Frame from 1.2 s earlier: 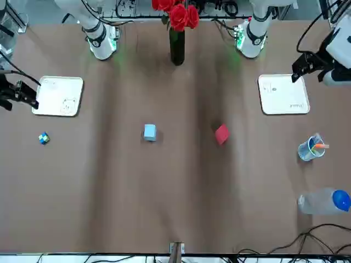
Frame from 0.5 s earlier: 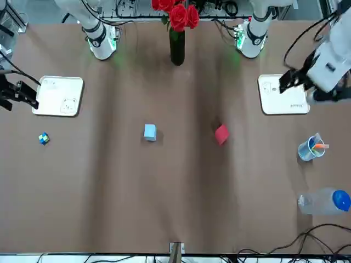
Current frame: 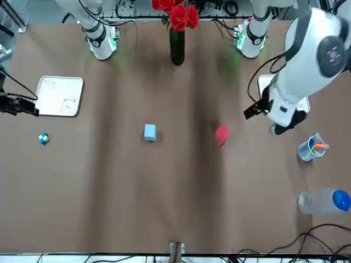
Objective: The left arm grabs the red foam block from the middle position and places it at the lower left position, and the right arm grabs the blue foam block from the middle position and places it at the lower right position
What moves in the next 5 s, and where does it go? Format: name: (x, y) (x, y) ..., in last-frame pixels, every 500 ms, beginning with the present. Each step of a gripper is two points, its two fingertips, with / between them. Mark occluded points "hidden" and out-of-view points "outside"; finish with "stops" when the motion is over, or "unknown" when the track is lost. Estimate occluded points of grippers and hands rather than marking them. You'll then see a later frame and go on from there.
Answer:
red foam block: (222, 134) (222, 134) (222, 134) (222, 134) (222, 134) (225, 134) (244, 126) (280, 109) (300, 99) (305, 96) (298, 97)
blue foam block: (150, 133) (150, 133) (150, 133) (150, 133) (150, 133) (150, 133) (150, 133) (146, 133) (112, 140) (68, 143) (39, 133)
left gripper: (38, 115)/(37, 110) (75, 118)/(74, 112) (110, 122)/(110, 116) (138, 130)/(138, 124) (155, 135)/(150, 130) (156, 134)/(144, 131) (156, 133)/(144, 131) (152, 134)/(141, 131) (115, 143)/(111, 138) (70, 146)/(71, 139) (41, 137)/(43, 131)
right gripper: (247, 119)/(245, 112) (237, 125)/(234, 120) (228, 131)/(224, 126) (225, 137)/(219, 131) (224, 141)/(215, 135) (228, 139)/(219, 134) (247, 131)/(239, 128) (280, 117)/(281, 106) (301, 108)/(304, 93) (307, 103)/(308, 89) (303, 104)/(305, 87)

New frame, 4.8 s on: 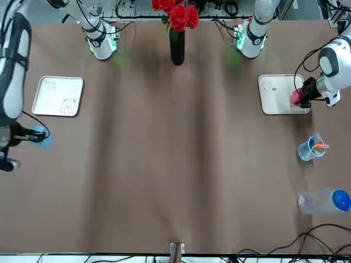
blue foam block: (41, 137) (37, 128) (48, 115) (53, 109) (57, 104) (58, 102) stops
left gripper: (43, 140)/(44, 134) (38, 132)/(41, 127) (50, 117)/(51, 112) (55, 112)/(55, 105) (60, 108)/(58, 100) (58, 107)/(57, 99) (53, 108)/(52, 101) (48, 110)/(47, 104) (41, 118)/(41, 109) (35, 120)/(34, 109) (33, 116)/(32, 104)
right gripper: (301, 105)/(302, 90) (308, 103)/(308, 82) (308, 124)/(304, 116) (306, 119)/(303, 112) (304, 108)/(302, 99) (303, 103)/(303, 92) (303, 102)/(303, 90) (304, 101)/(304, 89) stops

